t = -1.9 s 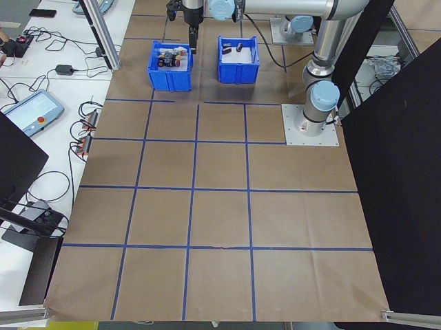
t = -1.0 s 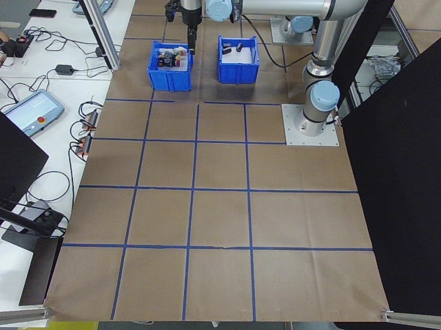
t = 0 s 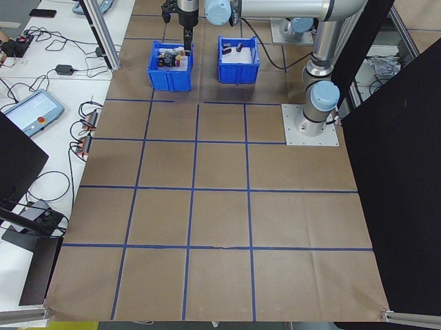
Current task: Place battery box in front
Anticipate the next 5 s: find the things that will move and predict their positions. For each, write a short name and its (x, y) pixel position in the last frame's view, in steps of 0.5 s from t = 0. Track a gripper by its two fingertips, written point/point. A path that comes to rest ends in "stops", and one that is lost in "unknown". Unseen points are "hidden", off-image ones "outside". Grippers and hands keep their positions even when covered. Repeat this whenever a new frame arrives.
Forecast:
blue bin with colored buttons: (171, 65) (171, 65) (171, 65) (171, 65) (171, 65) (170, 65) (169, 65) (167, 63) (165, 40) (162, 18) (169, 7)
blue bin with black batteries: (238, 60) (238, 60) (238, 60) (238, 60) (238, 60) (238, 60) (238, 60) (238, 60) (232, 62) (225, 65) (210, 63)
left gripper: outside outside (178, 3)/(194, 8) (178, 19)/(194, 23) (177, 39)/(195, 43) (179, 49)/(194, 52) (181, 53)/(191, 55) (184, 56)/(189, 57) outside outside outside
right gripper: (187, 56)/(187, 51) (206, 57)/(199, 51) (225, 59)/(210, 51) (242, 57)/(223, 51) (257, 55)/(237, 52) (262, 55)/(245, 53) (260, 55)/(249, 54) (257, 56)/(252, 55) (252, 57)/(247, 56) (247, 58)/(242, 57) (233, 56)/(228, 54)

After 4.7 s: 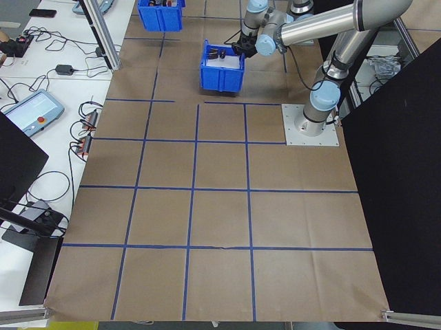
blue bin with colored buttons: (161, 8) (174, 6) (187, 4) hidden hidden hidden (223, 17) (226, 27) (229, 37) (228, 45) (228, 50)
blue bin with black batteries: (223, 66) (201, 61) (179, 57) (169, 56) (169, 59) stops
left gripper: outside outside outside outside outside outside outside outside (243, 27)/(247, 28) (243, 35)/(247, 37) (241, 39)/(248, 41)
right gripper: (245, 58)/(240, 57) (223, 54)/(218, 52) (201, 49)/(196, 48) (193, 47)/(184, 44) (198, 46)/(183, 41) (207, 46)/(190, 37) (214, 48)/(201, 38) (216, 53)/(209, 45) (218, 59)/(217, 53) stops

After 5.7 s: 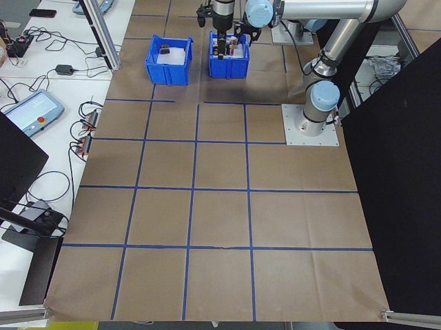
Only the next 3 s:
left gripper: (237, 42)/(250, 46) (236, 28)/(250, 33) outside outside outside outside outside

